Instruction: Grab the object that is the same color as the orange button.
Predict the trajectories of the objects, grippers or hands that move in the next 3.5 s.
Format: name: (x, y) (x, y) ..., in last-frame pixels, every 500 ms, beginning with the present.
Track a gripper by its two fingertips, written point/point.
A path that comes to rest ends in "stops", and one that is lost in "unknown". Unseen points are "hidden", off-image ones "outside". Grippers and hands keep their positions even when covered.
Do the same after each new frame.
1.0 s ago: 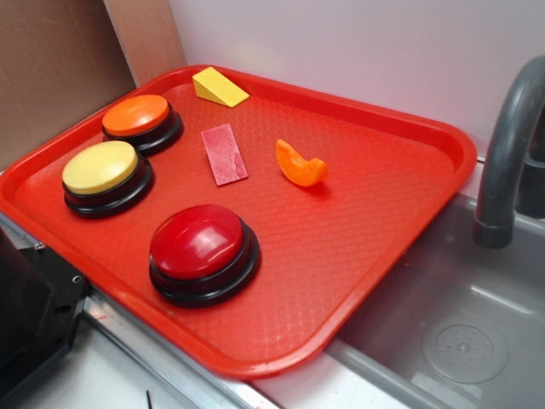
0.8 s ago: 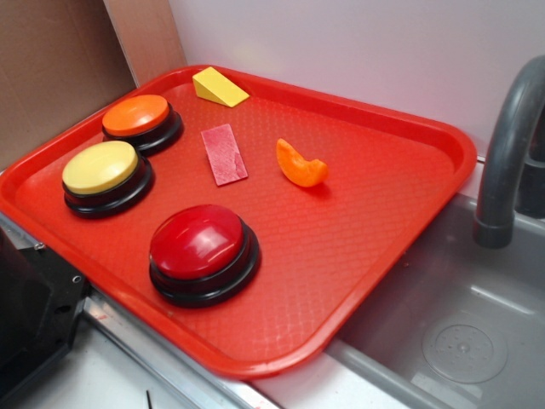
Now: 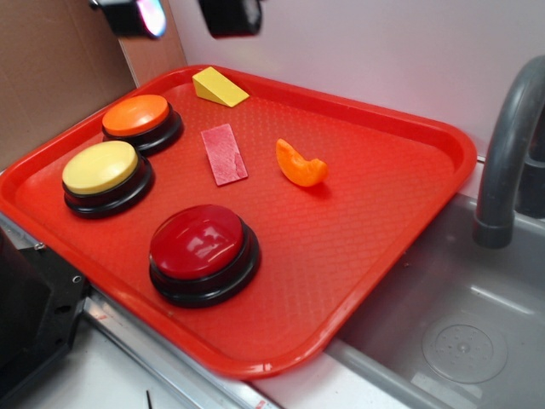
orange fruit slice: (300, 166) (300, 166) (300, 166) (300, 166) (300, 166) (299, 166) (297, 167) (283, 169)
robot's right gripper: (158, 33)/(231, 28) (175, 51)/(254, 45) (188, 67)/(266, 58) (214, 132)/(290, 113) (256, 161)/(326, 137) (279, 177)/(346, 158) (284, 193)/(326, 182) (275, 162)/(311, 156)

